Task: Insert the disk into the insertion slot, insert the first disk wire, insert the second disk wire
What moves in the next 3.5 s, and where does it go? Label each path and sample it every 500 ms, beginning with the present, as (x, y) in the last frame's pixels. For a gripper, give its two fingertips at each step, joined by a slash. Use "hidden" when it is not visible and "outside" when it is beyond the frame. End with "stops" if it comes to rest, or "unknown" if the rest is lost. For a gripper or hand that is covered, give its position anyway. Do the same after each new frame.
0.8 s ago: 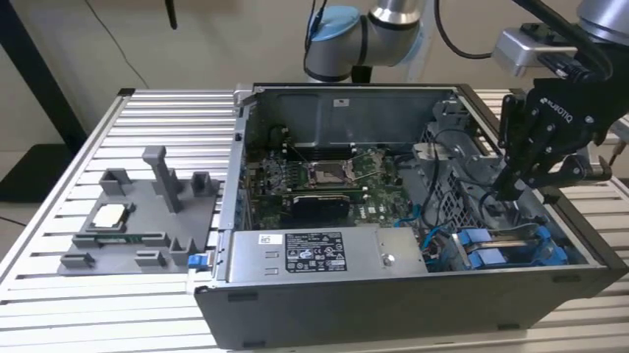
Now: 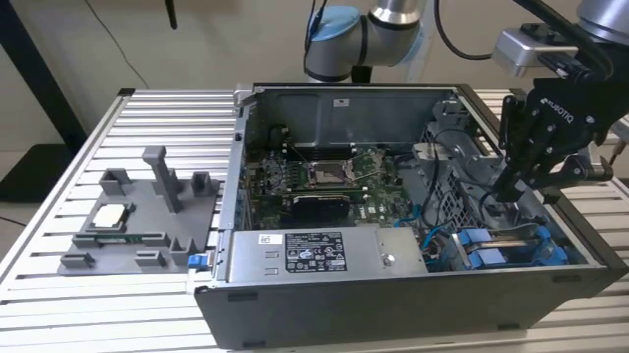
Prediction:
black disk cable: (466, 182) (465, 182) (465, 182) (468, 184) (471, 186) (477, 188) (485, 190) (486, 187)
gripper: (501, 190)/(505, 196) (499, 187)/(503, 193) (499, 188)/(503, 194) (502, 194)/(506, 200) (506, 200)/(510, 207) (511, 207)/(515, 213) (517, 212)/(521, 218) (525, 202)/(529, 208)

